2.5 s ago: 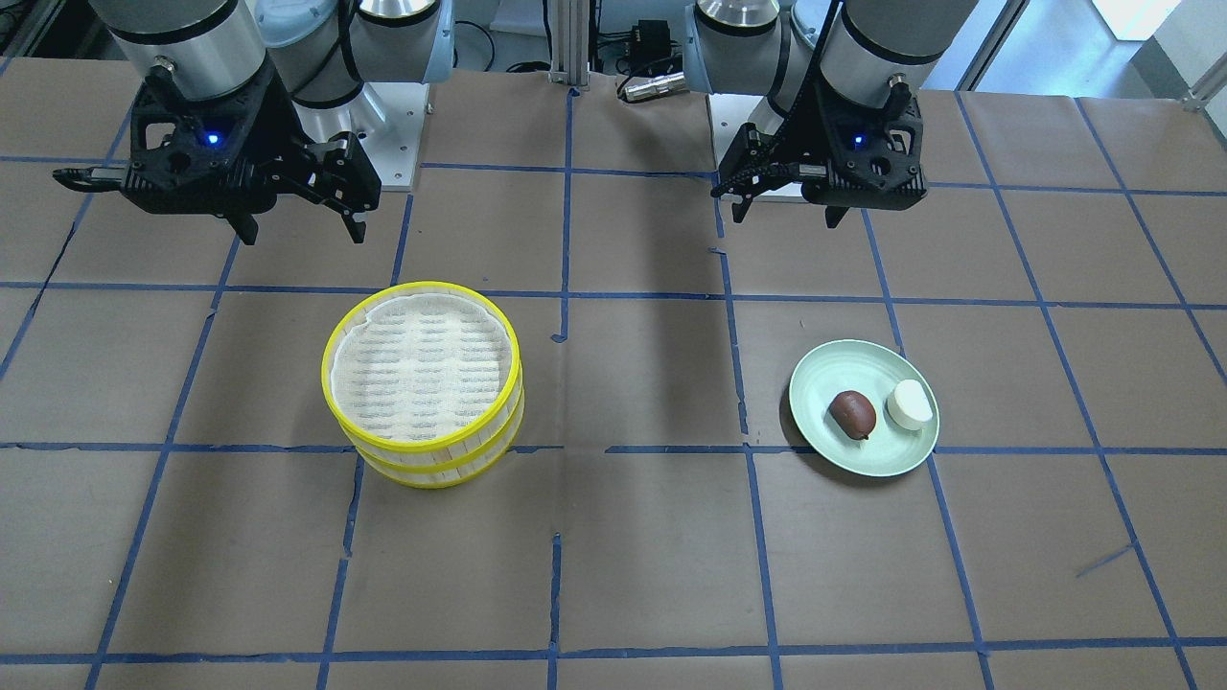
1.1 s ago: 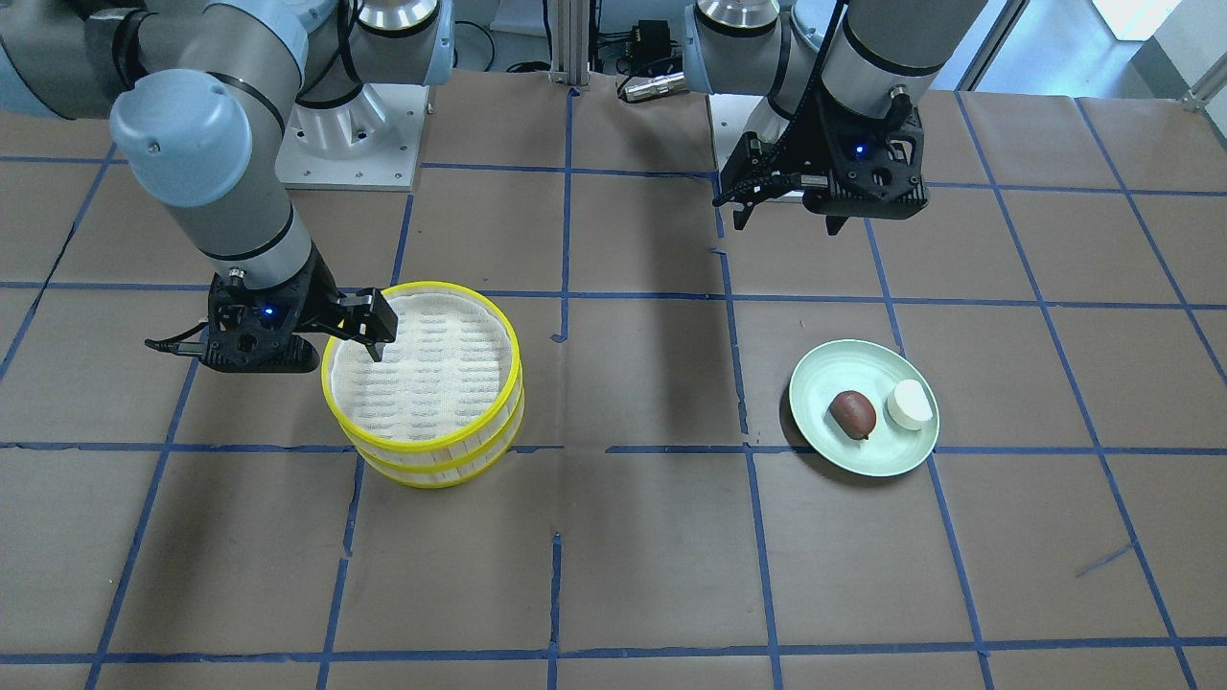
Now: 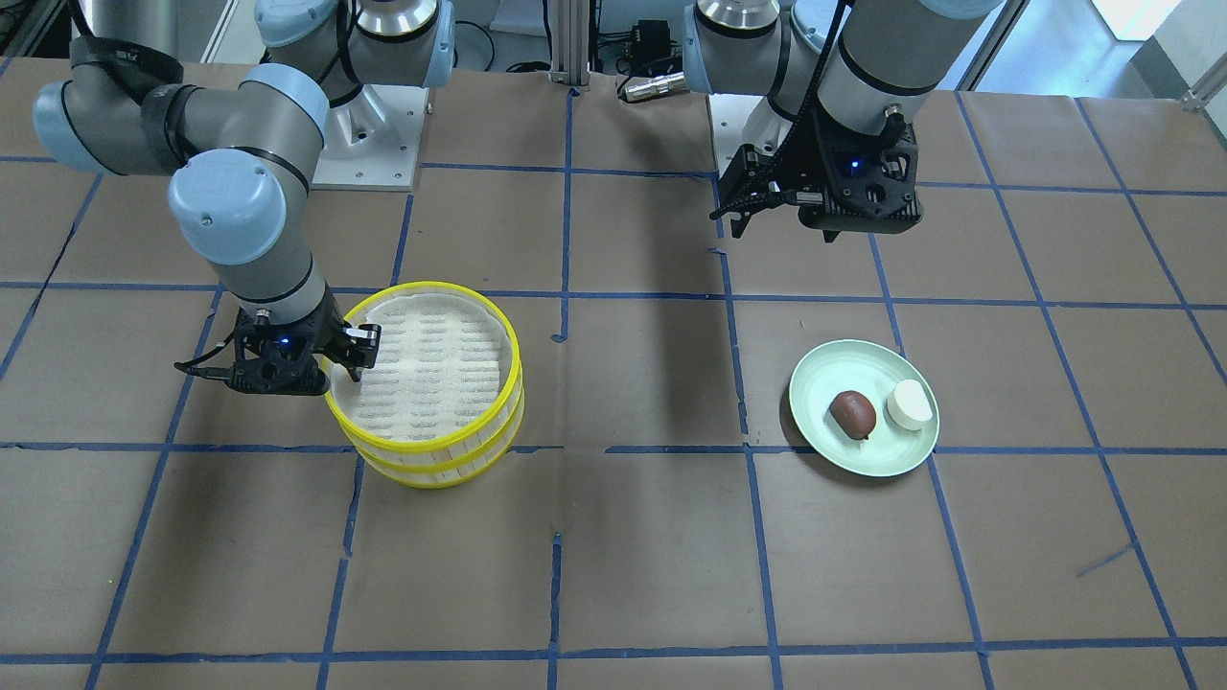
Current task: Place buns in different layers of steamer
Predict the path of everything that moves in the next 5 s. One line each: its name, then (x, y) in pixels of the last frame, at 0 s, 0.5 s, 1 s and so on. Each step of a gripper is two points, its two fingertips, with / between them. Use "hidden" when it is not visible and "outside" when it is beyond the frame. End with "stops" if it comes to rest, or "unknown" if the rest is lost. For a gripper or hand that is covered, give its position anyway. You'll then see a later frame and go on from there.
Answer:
yellow-rimmed steamer layer: (422, 376) (406, 363) (390, 350) (354, 334) (267, 309) (181, 284) (140, 272) stops
robot's left gripper: (821, 237)/(738, 232) (821, 238)/(737, 233) (822, 239)/(739, 235) (907, 312)/(827, 313) (991, 376)/(920, 373) (1008, 379)/(944, 373) (961, 399)/(902, 394) (942, 416)/(884, 411) (941, 414)/(889, 408) (931, 412)/(897, 408) (925, 412)/(906, 410)
robot's right gripper: (358, 371)/(312, 369) (334, 368)/(327, 368) (317, 350)/(310, 349) (262, 318)/(254, 317) (146, 279)/(138, 278) (49, 261)/(42, 260) stops

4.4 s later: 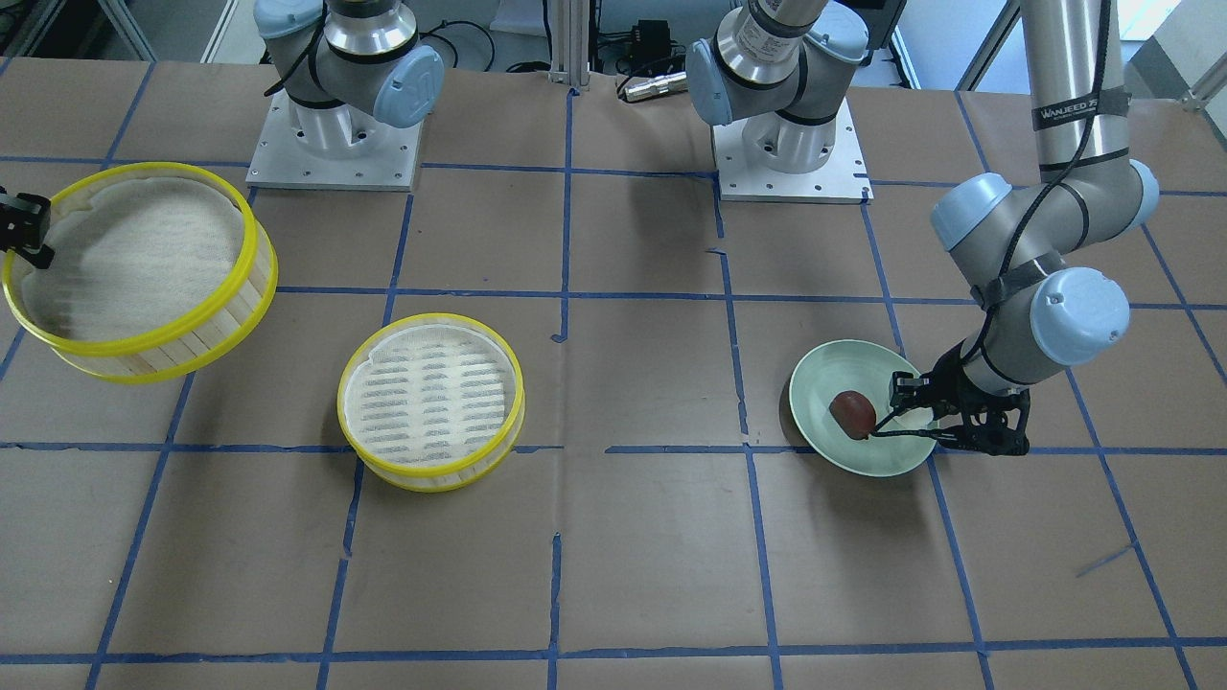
yellow-rimmed steamer layer: (140, 272) (140, 272) (140, 272) (140, 272) (140, 272) (140, 271) (140, 270) (140, 270) (146, 272) (223, 295) (289, 319)
robot's left gripper: (931, 412)/(896, 409) (926, 412)/(902, 410) (930, 404)/(925, 404) (892, 411)/(887, 411) (698, 420)/(693, 420) (508, 405)/(504, 405) (457, 398)/(449, 399) (476, 393)/(422, 397) (480, 386)/(421, 389) (644, 420)/(575, 433) (815, 430)/(744, 441)
robot's right gripper: (45, 257)/(37, 257) (47, 257)/(39, 256) (45, 257)/(37, 256) (45, 257)/(37, 256) (44, 256)/(37, 256) (44, 256)/(36, 255) (43, 254)/(35, 253) (42, 253)/(34, 253) (43, 254)/(35, 253) (79, 260)/(71, 259) (232, 321)/(224, 321)

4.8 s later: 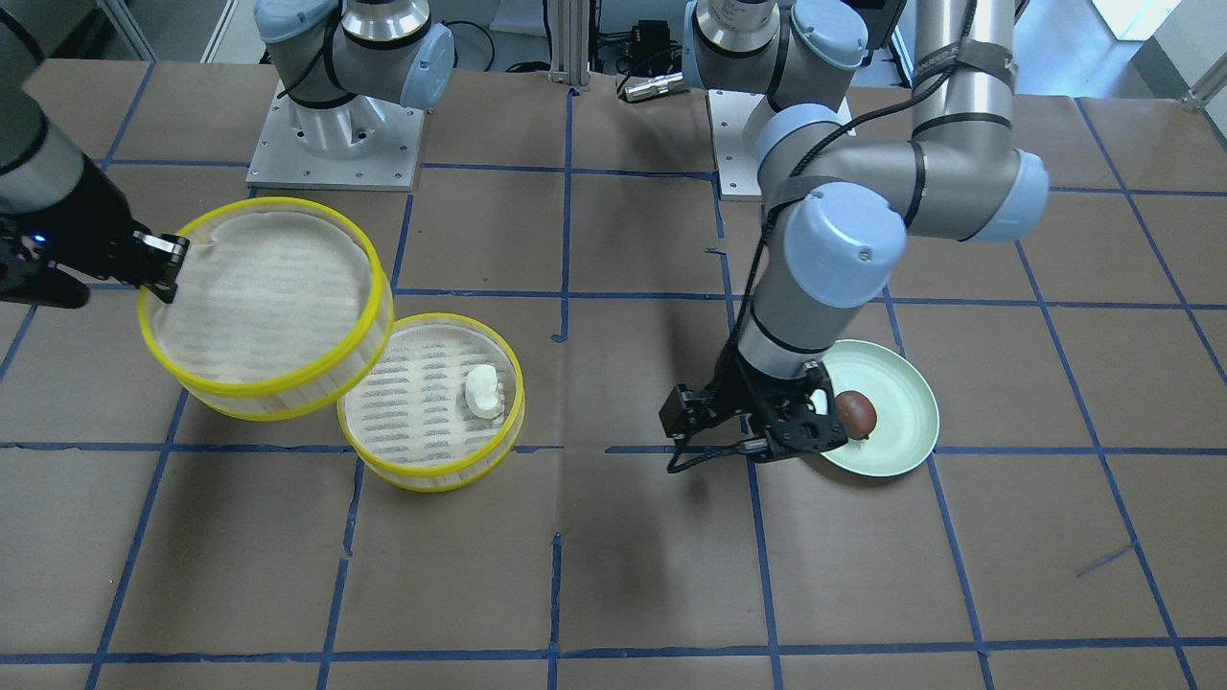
yellow-rimmed steamer layer: (267, 309) (319, 332) (371, 356) (423, 379) stops
robot's left gripper: (746, 430)/(676, 443) (883, 425)/(808, 434) (892, 417)/(819, 424) (893, 420)/(820, 427) (894, 420)/(821, 427) (894, 420)/(821, 427) (905, 423)/(830, 430) (929, 412)/(860, 419) (885, 390)/(826, 395) (871, 393)/(817, 397) (863, 404)/(838, 406)
robot's right gripper: (167, 291)/(160, 291) (286, 350)/(279, 349) (331, 371)/(325, 370) (336, 368)/(329, 368) (337, 363)/(331, 362) (343, 362)/(328, 362) (349, 363)/(278, 360) (313, 311)/(220, 307) (326, 247)/(228, 246) stops

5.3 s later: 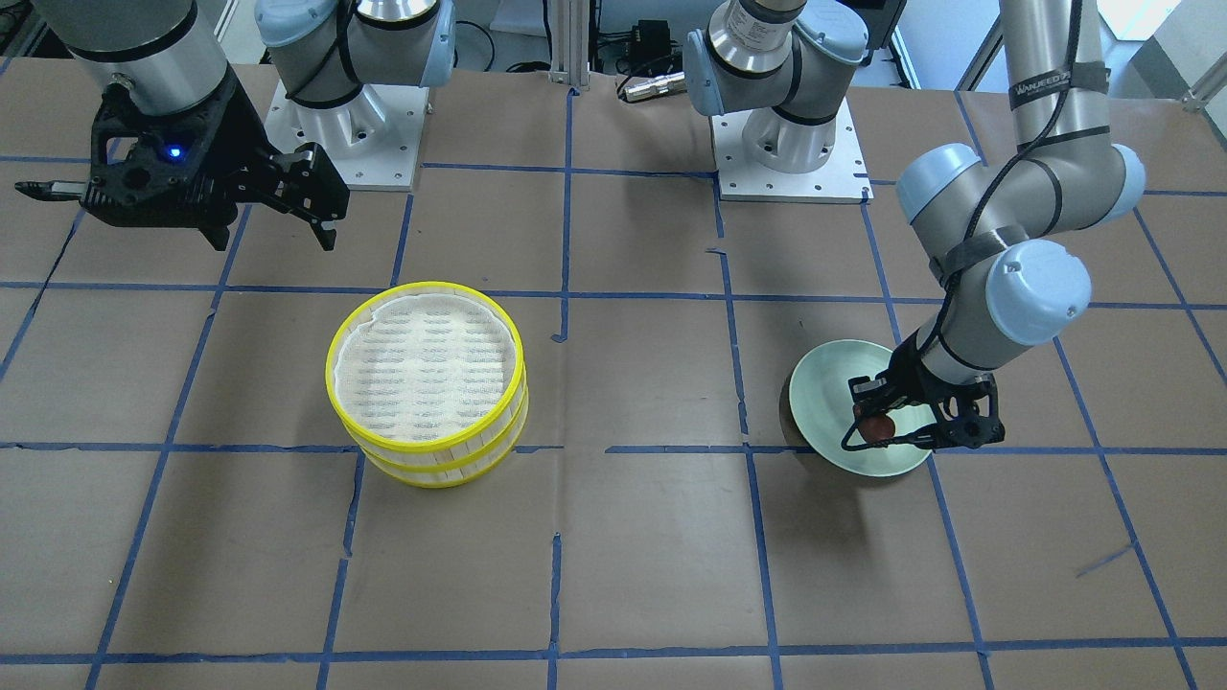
brown bun: (874, 424) (725, 401) (575, 378) (469, 364) (431, 356) (431, 346) stops
robot's left gripper: (873, 410)/(866, 410) (810, 403)/(804, 403) (585, 363)/(578, 364) (455, 351)/(449, 350) (455, 342)/(412, 340) (469, 334)/(399, 330) (570, 351)/(492, 350) (832, 260)/(748, 259) (871, 185)/(788, 188) (860, 245)/(776, 248) (859, 262)/(774, 265)
robot's right gripper: (327, 243)/(229, 241) (315, 233)/(216, 230) (293, 235)/(195, 229) (243, 244)/(145, 231) (239, 244)/(142, 230) (242, 238)/(145, 225) (245, 237)/(149, 225) (273, 233)/(177, 225) (323, 232)/(225, 227) stops

